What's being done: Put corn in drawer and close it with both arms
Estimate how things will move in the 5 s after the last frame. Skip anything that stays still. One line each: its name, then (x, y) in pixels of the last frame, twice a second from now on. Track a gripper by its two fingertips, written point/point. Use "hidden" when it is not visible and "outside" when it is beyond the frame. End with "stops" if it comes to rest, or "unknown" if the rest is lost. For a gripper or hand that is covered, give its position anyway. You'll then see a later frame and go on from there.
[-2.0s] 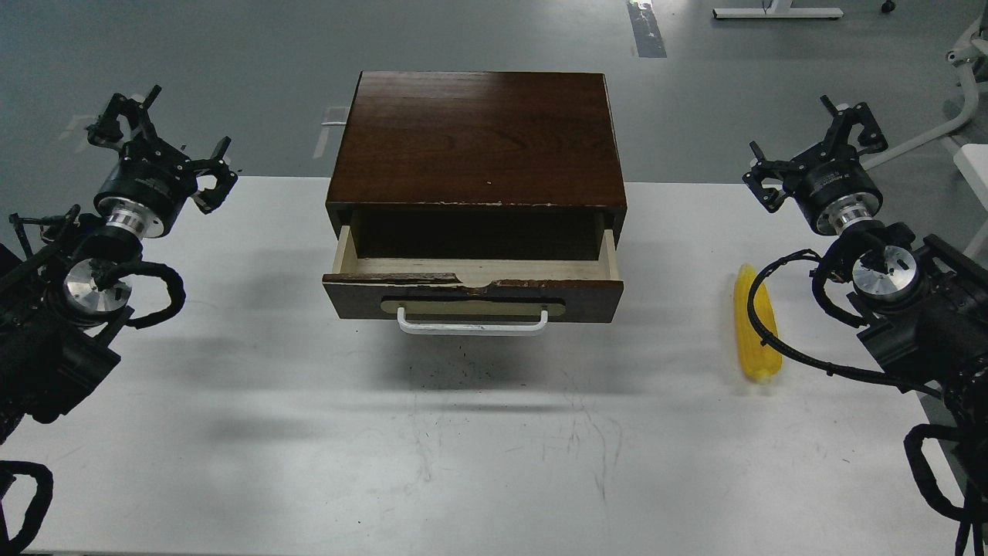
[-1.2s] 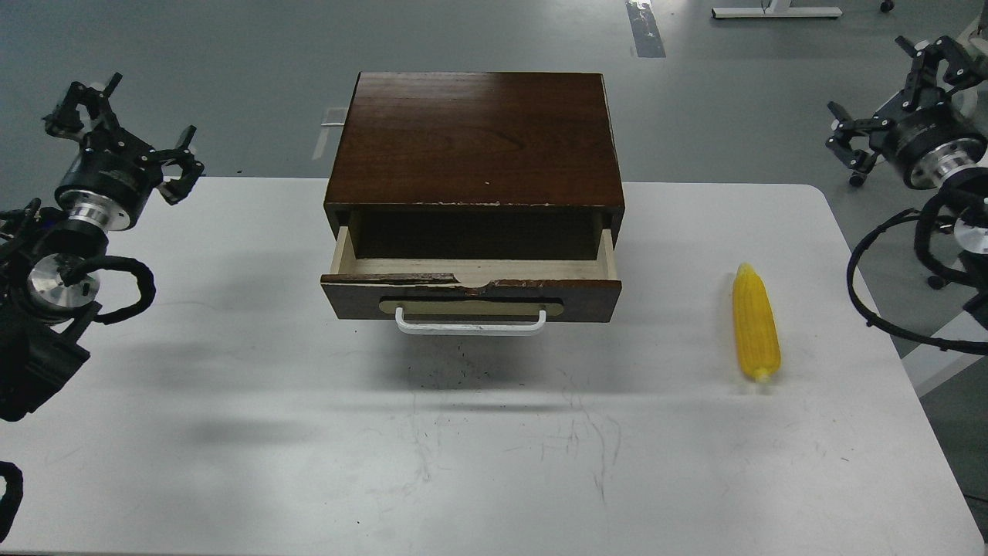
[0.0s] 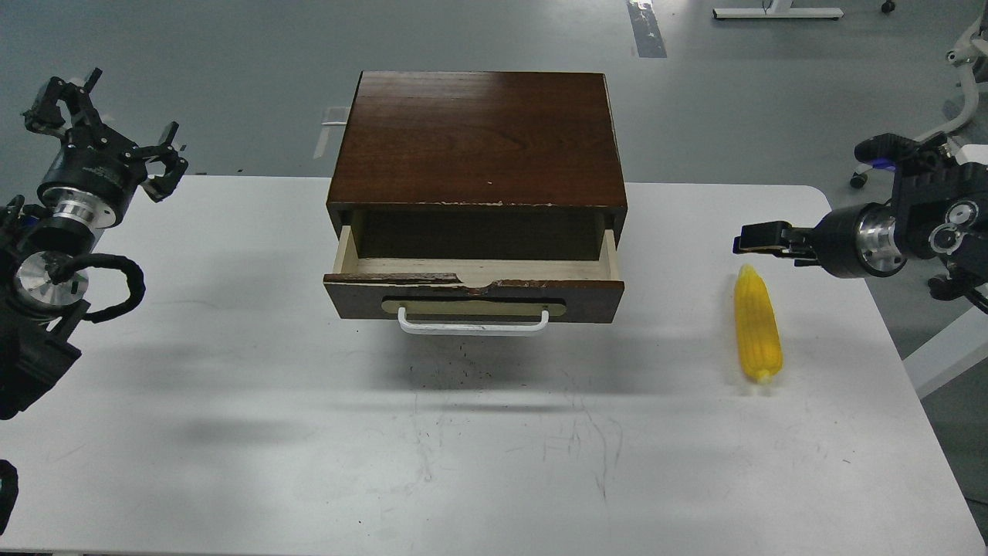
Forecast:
yellow corn cob: (756, 323) (755, 323) (775, 286) (741, 118) (541, 108) (427, 218) (448, 234) (460, 251) (464, 258) (467, 265) (468, 266)
robot's left gripper: (87, 71)/(162, 116) (83, 72)/(159, 118) (78, 75)/(153, 121) (104, 76)/(171, 126) (100, 74)/(169, 124) (82, 73)/(153, 123) (76, 76)/(147, 126) (67, 70)/(139, 121) (102, 10)/(161, 66) outside (560, 78)/(560, 78)
robot's right gripper: (739, 255)/(797, 268) (734, 319)/(772, 326) (766, 299)/(767, 299) (754, 120)/(754, 120) (536, 110)/(536, 110) (453, 223)/(453, 223) (480, 262)/(482, 221) (488, 266)/(494, 203) (475, 111)/(526, 59) outside/(697, 19) outside/(852, 20)

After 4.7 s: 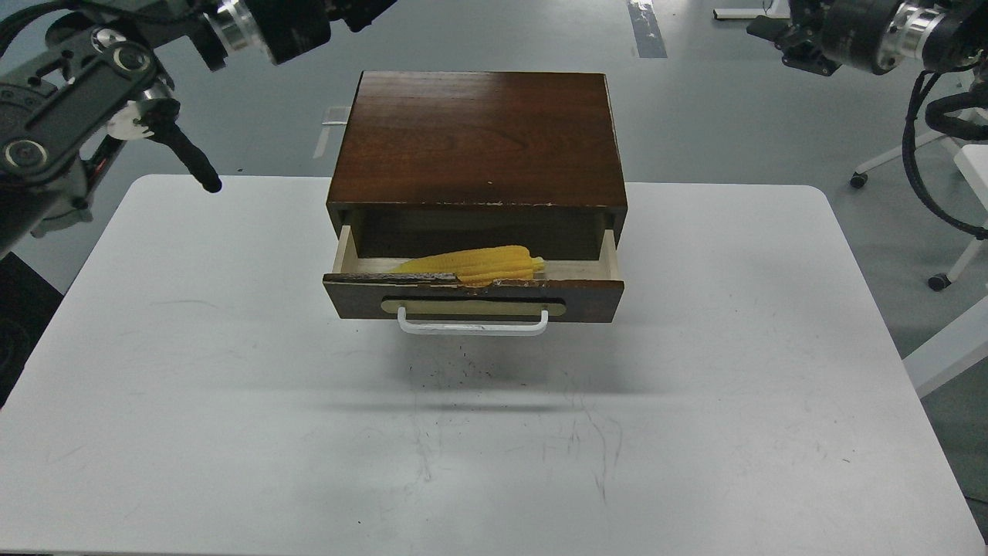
wooden drawer with white handle: (474, 273) (474, 273) (474, 273) (474, 273) (474, 265) (474, 251) (475, 237) (476, 227) stops
robot's left gripper: outside (573, 196)/(573, 196) (518, 362)/(518, 362) (478, 351)/(478, 351) (456, 323)/(456, 323) (435, 303)/(435, 303) (421, 285)/(421, 285) (425, 285)/(425, 285) (429, 277)/(429, 277) (424, 273)/(424, 273) (444, 292)/(444, 292)
robot's right gripper: outside/(759, 21) (928, 9)/(856, 75) (937, 68)/(860, 119) (912, 72)/(837, 121) (909, 75)/(835, 124) (908, 86)/(835, 134) (907, 92)/(835, 139) (904, 93)/(833, 141) (904, 100)/(833, 148) stops

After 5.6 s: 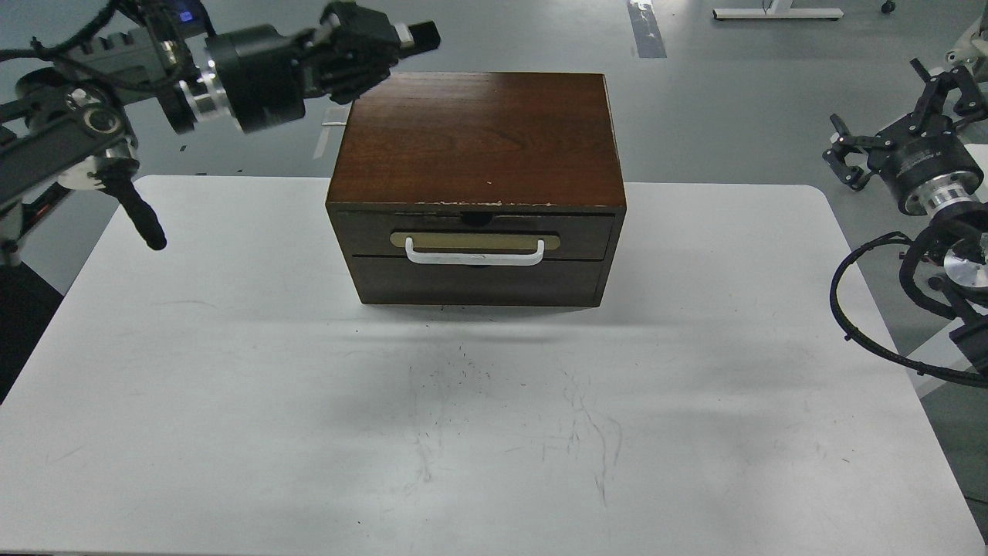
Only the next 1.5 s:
robot's left gripper: outside/(411, 4) outside/(184, 13) (100, 64)/(176, 110) (113, 50)/(192, 94)
robot's right gripper: (916, 61)/(840, 111) (896, 60)/(820, 106) (868, 91)/(794, 127) (851, 94)/(780, 132)

